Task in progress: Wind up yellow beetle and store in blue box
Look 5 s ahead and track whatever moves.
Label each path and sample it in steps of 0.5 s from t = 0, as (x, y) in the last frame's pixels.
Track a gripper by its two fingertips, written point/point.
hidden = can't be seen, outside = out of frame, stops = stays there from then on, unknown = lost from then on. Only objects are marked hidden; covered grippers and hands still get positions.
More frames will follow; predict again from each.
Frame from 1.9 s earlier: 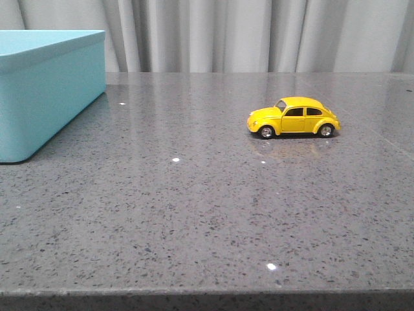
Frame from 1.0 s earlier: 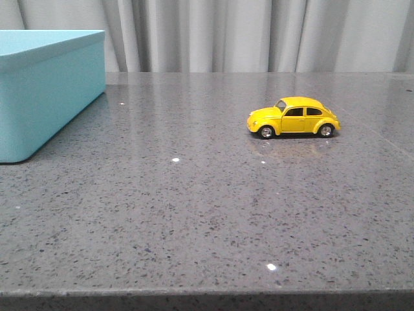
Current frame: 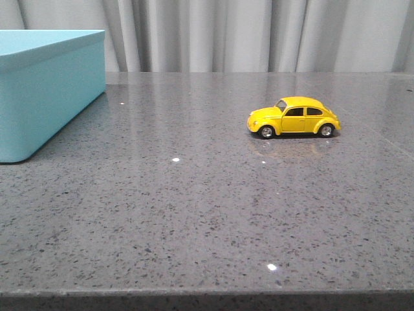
yellow toy beetle car: (294, 118) (294, 118) (294, 118) (294, 118) (294, 118) (294, 118) (291, 118) (290, 118) (329, 116) (296, 117) (215, 119)
robot's right gripper: outside outside outside outside (352, 0)/(395, 8) (276, 51)/(326, 58) (257, 86)/(304, 91) (253, 100)/(298, 104) (288, 102)/(335, 101) (338, 93)/(386, 87) outside

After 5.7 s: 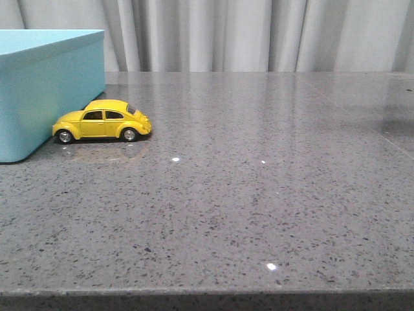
yellow toy beetle car: (102, 122) (104, 122) (106, 121) (106, 121) (106, 121) (106, 121) (93, 104) (57, 59) (21, 14) hidden hidden
robot's left gripper: outside outside outside (109, 35)/(126, 49) (123, 97)/(134, 114) (121, 115)/(130, 133) (135, 79)/(143, 91) outside outside outside outside

